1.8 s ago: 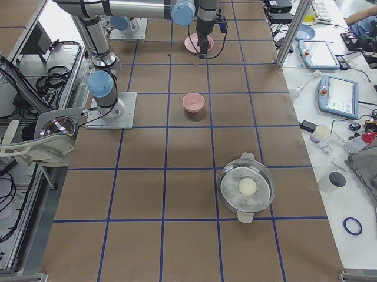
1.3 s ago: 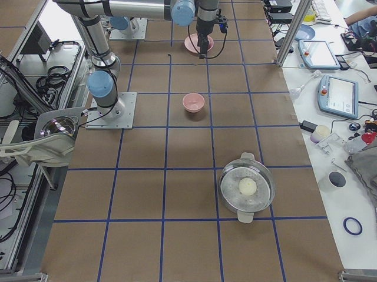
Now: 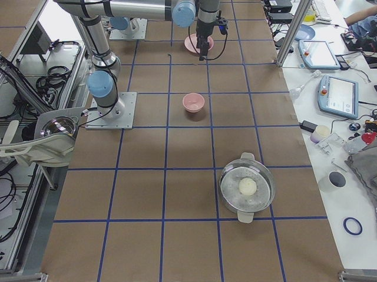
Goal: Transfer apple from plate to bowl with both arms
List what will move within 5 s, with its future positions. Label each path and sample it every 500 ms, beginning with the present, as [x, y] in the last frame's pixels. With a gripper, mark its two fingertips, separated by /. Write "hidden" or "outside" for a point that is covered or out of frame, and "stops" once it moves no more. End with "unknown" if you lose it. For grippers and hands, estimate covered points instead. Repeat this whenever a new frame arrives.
red-yellow apple: [204, 45] [204, 45] [204, 45] [204, 45] [204, 45] [204, 45] [204, 45] [204, 45] [206, 42] [208, 34] [209, 31]
right gripper: [201, 61]/[204, 58] [202, 61]/[204, 59] [202, 61]/[204, 59] [204, 71]/[207, 68] [206, 88]/[208, 84] [202, 103]/[202, 98] [199, 115]/[197, 110] [197, 114]/[196, 110] [196, 106]/[195, 103] [195, 90]/[194, 88] [194, 86]/[193, 83]
left gripper: outside outside outside outside [207, 33]/[206, 28] [207, 38]/[207, 33] [208, 43]/[207, 39] [206, 47]/[206, 42] [206, 45]/[206, 40] [208, 37]/[208, 32] [208, 35]/[208, 29]

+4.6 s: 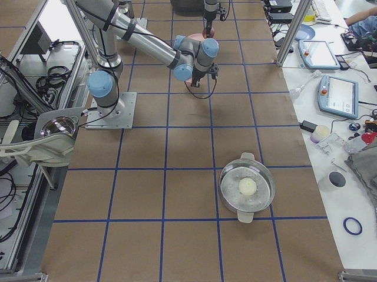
red-yellow apple: [209, 32] [209, 31] [209, 30] [208, 32] [199, 45] [192, 57] [190, 64] [189, 71] stops
right gripper: [194, 87]/[194, 85] [194, 85]/[193, 83] [194, 84]/[193, 81] [196, 81]/[195, 78] [207, 75]/[207, 72] [216, 70]/[216, 67] [216, 69]/[217, 65] [216, 67]/[217, 63] stops
left gripper: [208, 36]/[208, 31] [208, 34]/[208, 29] [209, 32]/[209, 28] [207, 34]/[207, 29] [199, 48]/[199, 42] [193, 59]/[192, 54] [192, 67]/[191, 62] [190, 74]/[190, 69] [194, 68]/[193, 63] [197, 63]/[196, 58] [200, 59]/[199, 53]

